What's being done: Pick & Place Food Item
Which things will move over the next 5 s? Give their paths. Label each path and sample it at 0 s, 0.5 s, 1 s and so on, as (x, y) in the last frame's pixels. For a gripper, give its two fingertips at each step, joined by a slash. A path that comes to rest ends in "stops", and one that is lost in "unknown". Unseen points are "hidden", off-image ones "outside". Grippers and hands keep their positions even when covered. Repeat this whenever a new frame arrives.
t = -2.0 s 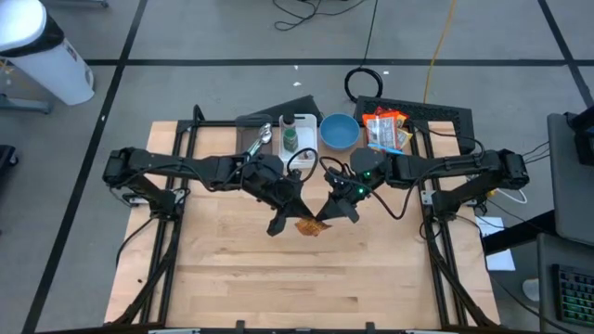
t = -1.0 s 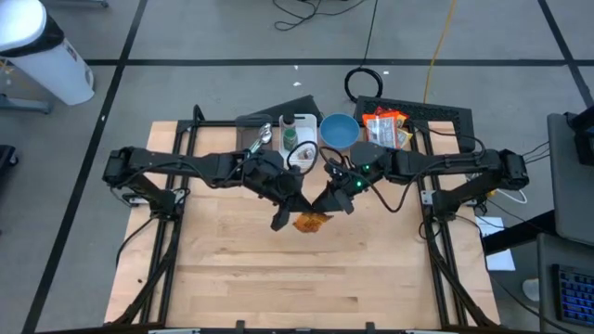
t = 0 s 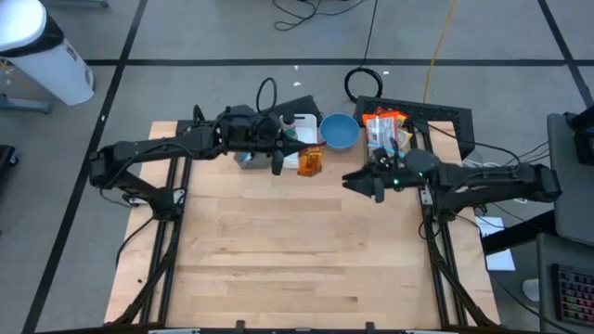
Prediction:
orange snack packet: (310, 160) (305, 153) (298, 150) (290, 146) (287, 140) (290, 144) (290, 146) (290, 148) stops
robot's left gripper: (307, 147)/(307, 147) (301, 140)/(301, 140) (290, 134)/(290, 134) (283, 134)/(283, 134) (284, 131)/(284, 131) (286, 135)/(287, 135) (288, 139)/(289, 139) (287, 140)/(288, 141) (287, 140)/(288, 141) (285, 136)/(291, 140) (276, 121)/(278, 126)
robot's right gripper: (342, 184)/(342, 178) (352, 181)/(351, 180) (354, 173)/(353, 172) (355, 170)/(355, 169) stops

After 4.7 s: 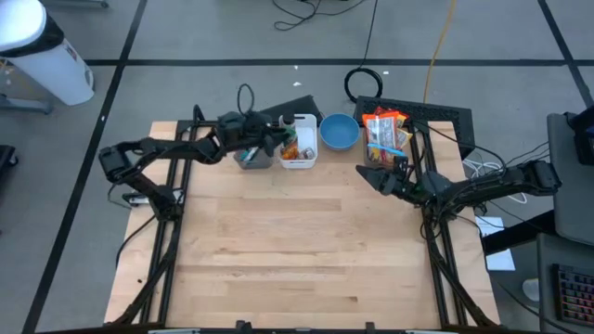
robot's left gripper: (287, 131)/(291, 136) (266, 121)/(268, 125) (241, 125)/(241, 127) (219, 136)/(219, 137) (212, 141)/(212, 141) (218, 148)/(218, 148) stops
robot's right gripper: (356, 169)/(355, 167) (356, 164)/(354, 161) (364, 140)/(364, 140) (383, 138)/(383, 138) (398, 139)/(398, 139) (409, 148)/(409, 148) (394, 151)/(394, 151) (389, 157)/(389, 157) (389, 157)/(389, 157) (387, 162)/(387, 162) (390, 147)/(390, 147)

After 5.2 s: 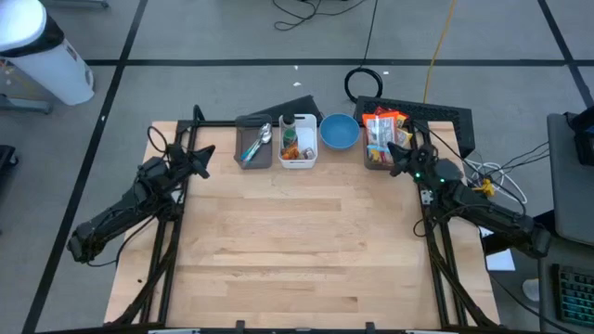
robot's left gripper: (217, 146)/(217, 147) (221, 154)/(221, 154) (222, 158)/(223, 158) (226, 164)/(226, 164) (228, 170)/(229, 171) stops
robot's right gripper: (387, 144)/(387, 144) (374, 158)/(374, 158) (368, 181)/(368, 181) (370, 184)/(370, 184) (370, 184)/(370, 184) (370, 183)/(370, 183) (374, 179)/(374, 179) stops

